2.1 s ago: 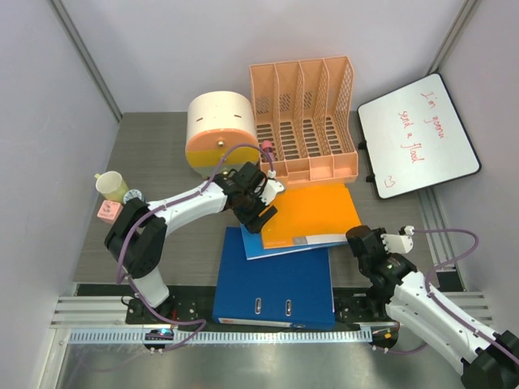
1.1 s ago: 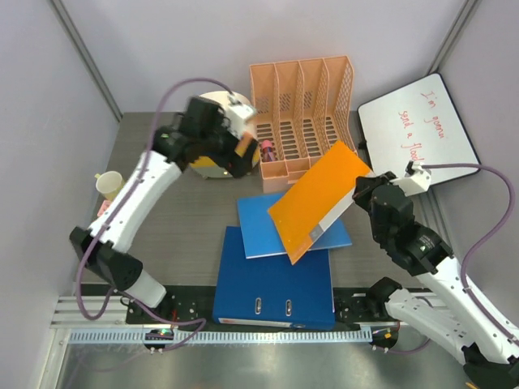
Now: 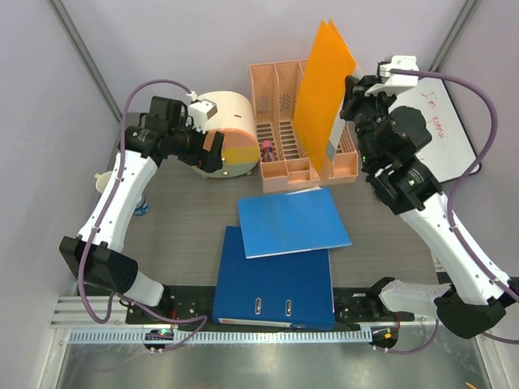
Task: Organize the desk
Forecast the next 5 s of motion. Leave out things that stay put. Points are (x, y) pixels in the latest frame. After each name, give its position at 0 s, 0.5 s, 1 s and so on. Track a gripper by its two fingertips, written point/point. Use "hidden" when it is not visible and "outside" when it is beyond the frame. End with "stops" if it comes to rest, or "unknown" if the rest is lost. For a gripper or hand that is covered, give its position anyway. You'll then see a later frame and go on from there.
orange folder: (324, 97) (338, 85) (347, 83) (345, 85) (346, 87) stops
robot's left gripper: (197, 153)/(222, 165) (195, 154)/(220, 165) (194, 158)/(218, 167) (197, 161)/(221, 169) (198, 161)/(221, 170) (207, 156)/(229, 165) (286, 167)/(301, 187) (319, 155)/(334, 170) (336, 156)/(349, 170) (338, 145)/(347, 153) (340, 163)/(345, 169)
robot's right gripper: (350, 76)/(350, 76) (355, 60)/(356, 60) (364, 54)/(365, 54) (359, 58)/(359, 58) (358, 72)/(359, 72) (368, 83)/(368, 83) (367, 81)/(367, 81) stops

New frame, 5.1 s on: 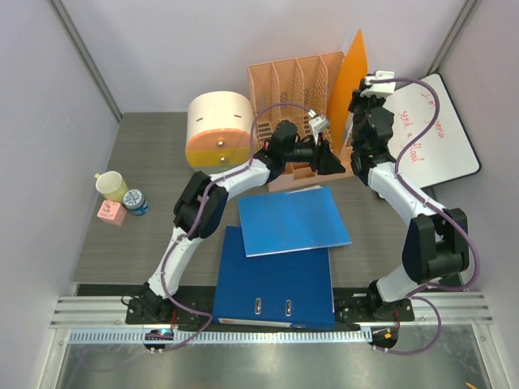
orange folder: (349, 89) (349, 89) (349, 88) (350, 85) (351, 81) (350, 76) (344, 87) (344, 97) (350, 96) stops
robot's left gripper: (341, 163)/(346, 170) (357, 145)/(361, 152) (353, 150)/(359, 156) (352, 147)/(358, 153) (350, 143)/(358, 149) (347, 135)/(355, 141) (339, 130)/(347, 136) (329, 147)/(335, 151) (322, 131)/(329, 135) (292, 143)/(301, 149) (232, 178)/(236, 184)
robot's right gripper: (365, 80)/(366, 80) (366, 80)/(366, 80) (366, 80)/(366, 80) (366, 80)/(366, 80) (366, 80)/(367, 80) (365, 80)/(365, 80) (355, 93)/(355, 93) (353, 100)/(364, 102) (372, 103)/(388, 108) (343, 134)/(359, 137) (342, 216)/(360, 231)

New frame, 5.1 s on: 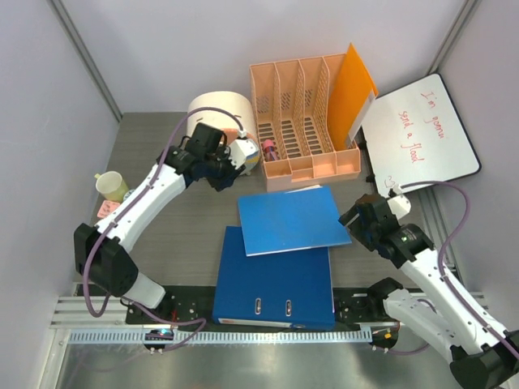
light blue folder: (293, 220) (293, 220) (293, 219) (291, 218) (299, 199) (305, 149) (314, 109) (321, 88) (325, 88) (333, 86) (342, 84)
robot's left gripper: (229, 178)/(233, 184) (226, 191)/(229, 196) (239, 203)/(241, 207) (245, 201)/(247, 205) (251, 153)/(265, 171) (256, 106)/(269, 121) (259, 130)/(271, 142) (256, 134)/(267, 146) stops
robot's right gripper: (342, 219)/(359, 235) (337, 243)/(351, 262) (337, 237)/(343, 251) (336, 236)/(337, 237) (344, 191)/(344, 191) (342, 123)/(342, 123) (352, 79)/(352, 79) (330, 73)/(331, 73) (347, 64)/(348, 64) (356, 61)/(356, 61) (367, 59)/(367, 59)

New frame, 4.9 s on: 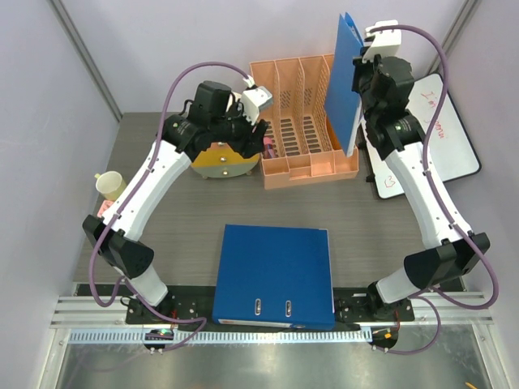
orange folder: (349, 96) (349, 96) (349, 96) (349, 96) (349, 96) (350, 94) (353, 97) (363, 125) stops
light blue folder: (345, 84) (337, 84) (327, 86) (318, 88) (317, 88) (316, 88) (323, 103) (328, 126) (332, 126) stops
peach file organizer: (304, 120) (304, 120) (304, 120) (304, 120) (304, 120) (304, 119) (306, 122) (314, 143) stops
small pink-capped bottle: (268, 148) (268, 148) (268, 148) (268, 148) hidden hidden hidden (274, 165) stops
robot's left gripper: (253, 136)/(264, 148) (253, 135)/(264, 147) (253, 135)/(264, 147) (253, 137)/(264, 150) (263, 144)/(273, 155) (267, 149)/(276, 160) (264, 146)/(274, 156) (263, 142)/(273, 153) (257, 139)/(268, 150) (215, 174)/(223, 186) (213, 214)/(217, 223)
robot's right gripper: (365, 60)/(365, 60) (360, 60)/(360, 60) (348, 61)/(349, 61) (329, 65)/(330, 65) (328, 72)/(329, 72) (331, 73)/(331, 72) (338, 103)/(338, 103) (340, 125)/(342, 125) (344, 120)/(365, 123) (340, 198)/(363, 206) (318, 255)/(336, 265)

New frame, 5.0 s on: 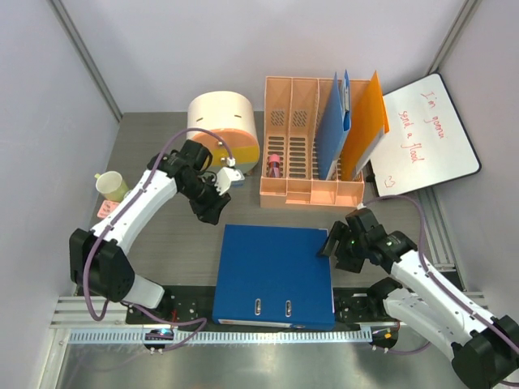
dark blue ring binder: (274, 278) (262, 276) (276, 252) (290, 228) (291, 226) (290, 225) (288, 218) (289, 213) (290, 209) (270, 207) (255, 221)
peach file organizer: (314, 143) (314, 143) (314, 140) (315, 136) (315, 136) (315, 136) (315, 136) (315, 136) (316, 134) (315, 131) (315, 130)
small pink-capped bottle: (274, 165) (274, 165) (274, 162) (274, 158) (274, 158) (274, 158) (274, 158) (274, 158) hidden (276, 144) (276, 144)
robot's left gripper: (213, 214)/(217, 223) (218, 219)/(222, 226) (221, 185)/(228, 194) (209, 163)/(217, 169) (210, 166)/(217, 170) (211, 163)/(212, 167) (222, 191)/(222, 197) (231, 208)/(230, 213) (235, 204)/(235, 205) (221, 196)/(222, 197) (198, 188)/(199, 188)
robot's right gripper: (318, 255)/(336, 265) (313, 256)/(313, 257) (312, 222)/(312, 222) (324, 189)/(325, 189) (326, 206)/(326, 206) (335, 199)/(336, 199) (334, 192)/(334, 192) (335, 189)/(335, 190) (341, 188)/(341, 188) (347, 192)/(353, 203) (333, 186)/(341, 196)

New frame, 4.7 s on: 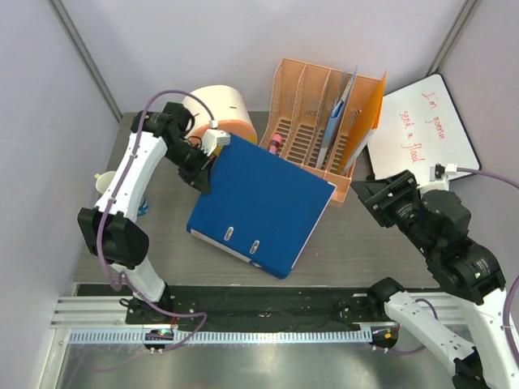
dark blue ring binder: (259, 207) (253, 230) (252, 232) (252, 232) (249, 229) (242, 224) (243, 225) (245, 231) (242, 232) (238, 234) (235, 236)
robot's left gripper: (209, 191)/(209, 192) (200, 164)/(200, 164) (195, 186)/(201, 194) (204, 214)/(208, 218) (207, 222)/(211, 225) (220, 197)/(224, 200) (233, 204)/(238, 207) (241, 209)/(245, 213) stops
robot's right gripper: (351, 182)/(359, 194) (318, 182)/(326, 192) (307, 209)/(318, 220) (303, 243)/(317, 258) (297, 237)/(308, 254) (306, 231)/(315, 247) (302, 228)/(314, 245) (300, 205)/(309, 223) (293, 199)/(300, 217) (288, 216)/(293, 224) (287, 213)/(290, 220)

